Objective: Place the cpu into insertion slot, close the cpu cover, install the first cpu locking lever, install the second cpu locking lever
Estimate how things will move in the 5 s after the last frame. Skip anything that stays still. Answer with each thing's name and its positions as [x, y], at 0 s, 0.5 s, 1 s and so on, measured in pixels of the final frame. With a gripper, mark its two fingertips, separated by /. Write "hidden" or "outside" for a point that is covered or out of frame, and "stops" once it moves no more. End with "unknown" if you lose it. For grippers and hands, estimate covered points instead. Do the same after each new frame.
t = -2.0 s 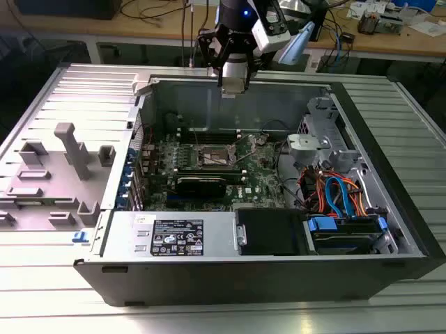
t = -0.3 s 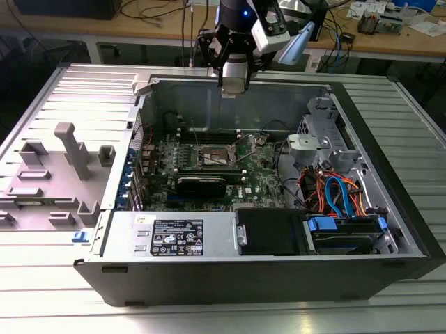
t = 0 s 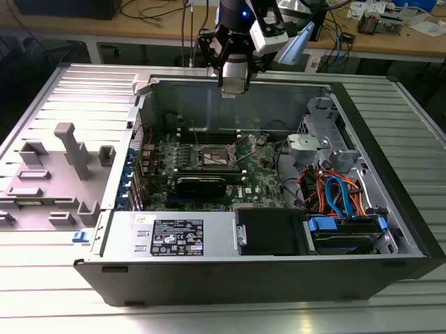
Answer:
gripper: [244, 86]/[221, 84] [244, 87]/[222, 84] [244, 87]/[222, 84] [244, 87]/[222, 84] [244, 87]/[222, 84] [245, 88]/[222, 85] [244, 90]/[222, 86] [244, 91]/[222, 87] [244, 93]/[222, 88] stops

